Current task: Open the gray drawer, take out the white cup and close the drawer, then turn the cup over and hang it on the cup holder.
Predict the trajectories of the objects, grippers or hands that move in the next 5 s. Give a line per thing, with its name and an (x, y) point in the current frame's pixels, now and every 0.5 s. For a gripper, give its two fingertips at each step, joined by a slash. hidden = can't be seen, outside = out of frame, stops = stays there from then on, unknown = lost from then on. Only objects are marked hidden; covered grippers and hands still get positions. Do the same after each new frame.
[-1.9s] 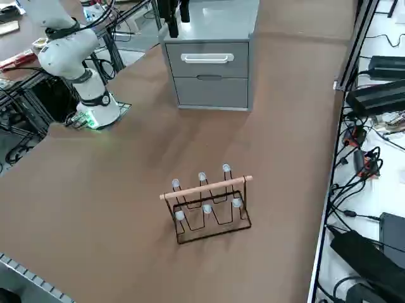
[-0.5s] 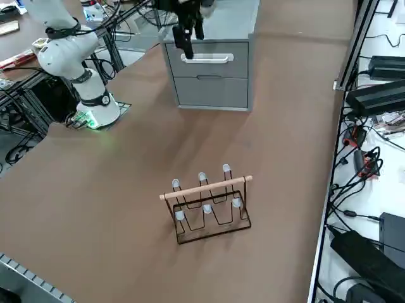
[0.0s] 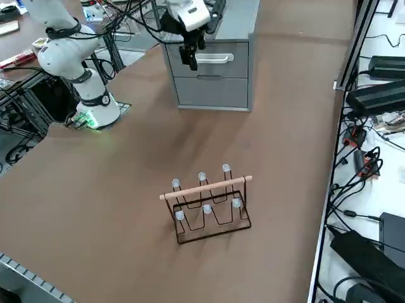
gray drawer with white handle: (207, 60) (207, 60) (207, 60) (207, 60) (207, 60) (206, 62) (202, 69) (200, 74) (198, 78) (197, 81) (196, 82)
gripper: (194, 69)/(203, 48) (203, 74)/(210, 54) (207, 74)/(214, 53) (210, 75)/(216, 55) (209, 78)/(215, 59) (207, 81)/(212, 62) (195, 98)/(200, 79) (190, 105)/(195, 85) (186, 113)/(191, 92) (182, 121)/(186, 99) (178, 109)/(182, 86)

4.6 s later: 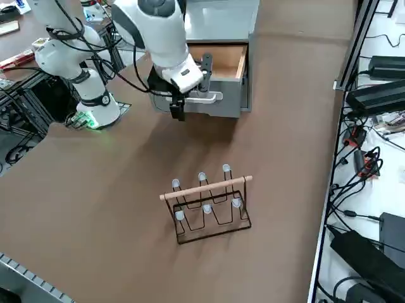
white cup with black handle: hidden hidden (197, 79) (197, 79) (197, 79) (197, 77) (197, 70) (197, 63) (186, 54) (170, 55) (155, 90)
gripper: (182, 120)/(185, 98) (178, 100)/(183, 77) (205, 60)/(207, 43) (207, 60)/(207, 44) (206, 69)/(206, 54) (199, 76)/(201, 61) (199, 76)/(200, 72) (200, 61)/(200, 60) (192, 32)/(193, 31) (168, 40)/(168, 40) (153, 77)/(153, 76)

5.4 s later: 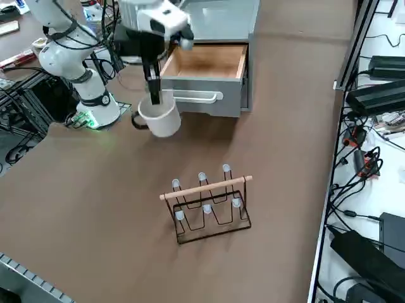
white cup with black handle: (158, 114) (159, 129) (159, 142) (159, 156) (158, 169) (158, 175) stops
gripper: (155, 101)/(155, 100) (156, 118)/(156, 117) (155, 134)/(155, 134) (149, 153)/(148, 152) (152, 163)/(151, 162) (150, 170)/(148, 169) (156, 172)/(142, 163) (155, 161)/(141, 152) (158, 135)/(152, 126) (173, 113)/(173, 113) (190, 106)/(190, 106)

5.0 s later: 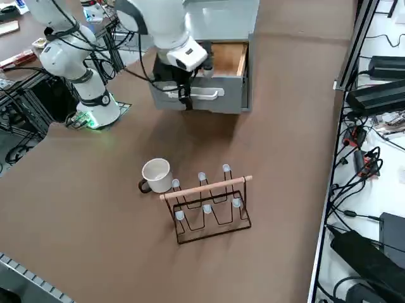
gray drawer with white handle: (197, 80) (201, 73) (204, 66) (206, 61) stops
gripper: (190, 106)/(190, 106) (203, 94)/(203, 94) (211, 82)/(211, 82) (213, 75)/(213, 75) (215, 74)/(215, 73) (212, 74)/(212, 71) (204, 85)/(204, 81) (202, 96)/(201, 89) (185, 113)/(183, 99) (145, 136)/(142, 118) (111, 175)/(106, 155)

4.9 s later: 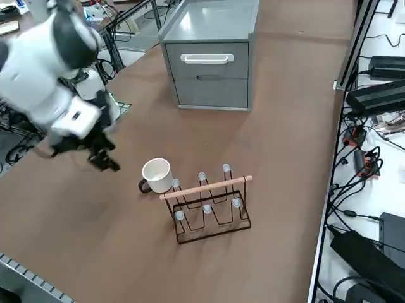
white cup with black handle: (157, 175) (157, 175) (157, 175) (157, 175) (157, 175) (157, 175) (157, 175) (147, 168) (138, 161) (128, 154) (138, 146)
gripper: (117, 168)/(113, 148) (113, 187)/(105, 166) (132, 193)/(122, 176) (147, 190)/(135, 174) (149, 189)/(138, 174) (151, 189)/(142, 176) (152, 188)/(146, 180) (155, 185)/(151, 180) (153, 180)/(150, 176) (114, 160)/(111, 155) (108, 145)/(104, 140)

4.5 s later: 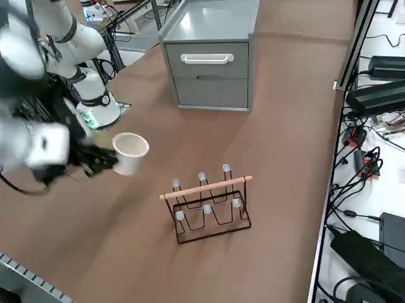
white cup with black handle: (128, 154) (138, 146) (148, 139) (158, 131) (163, 133) (168, 135) (180, 135) (198, 131) (204, 138) (204, 148) (205, 155)
gripper: (114, 160)/(111, 155) (108, 145)/(104, 140) (133, 129)/(130, 124) (148, 118)/(146, 115) (148, 118)/(144, 117) (160, 122)/(154, 122) (183, 114)/(176, 114) (202, 113)/(195, 113) (203, 121)/(196, 122) (203, 131)/(196, 131) (205, 143)/(198, 144)

